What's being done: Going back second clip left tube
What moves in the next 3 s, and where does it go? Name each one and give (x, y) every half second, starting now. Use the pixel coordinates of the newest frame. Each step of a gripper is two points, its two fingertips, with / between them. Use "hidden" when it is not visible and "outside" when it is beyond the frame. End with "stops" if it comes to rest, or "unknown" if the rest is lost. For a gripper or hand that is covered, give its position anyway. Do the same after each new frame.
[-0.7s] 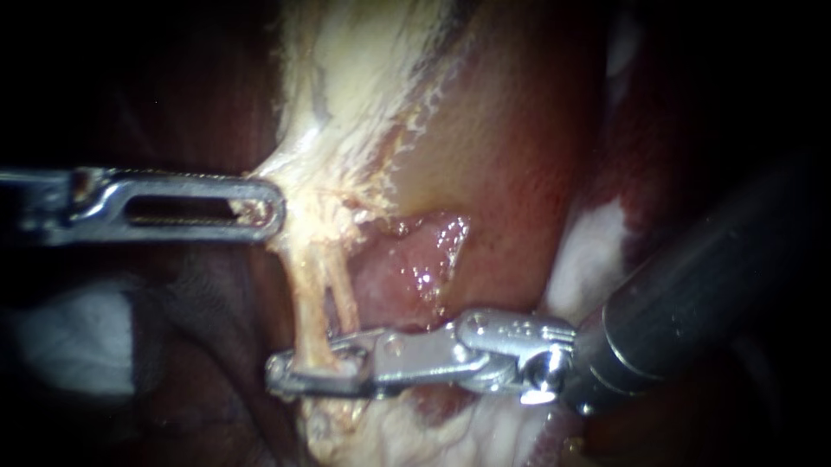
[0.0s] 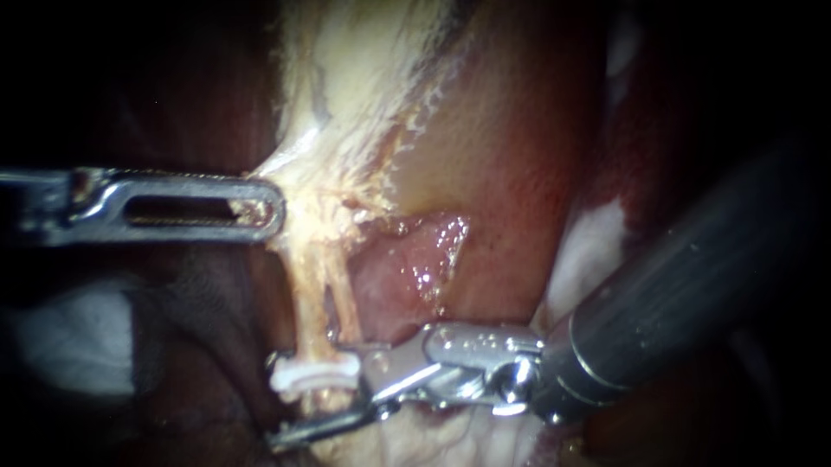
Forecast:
white surgical clip: (316, 374) (316, 362) (319, 363) (322, 364) (325, 365) (348, 368) (371, 372)
pale gallbladder with tubes: (353, 137) (353, 136) (352, 137) (351, 138) (351, 139) (374, 142) (397, 145)
left gripper: (284, 211)/(277, 202) (286, 214)/(278, 205) (284, 213)/(276, 204) (282, 212)/(274, 203) (280, 211)/(273, 202) (330, 222)/(322, 213) (379, 233)/(371, 224)
right gripper: (270, 357)/(270, 442) (265, 344)/(270, 429) (340, 311)/(348, 404) (415, 279)/(425, 378) (490, 246)/(503, 353) (501, 239)/(512, 346) (512, 232)/(522, 340)

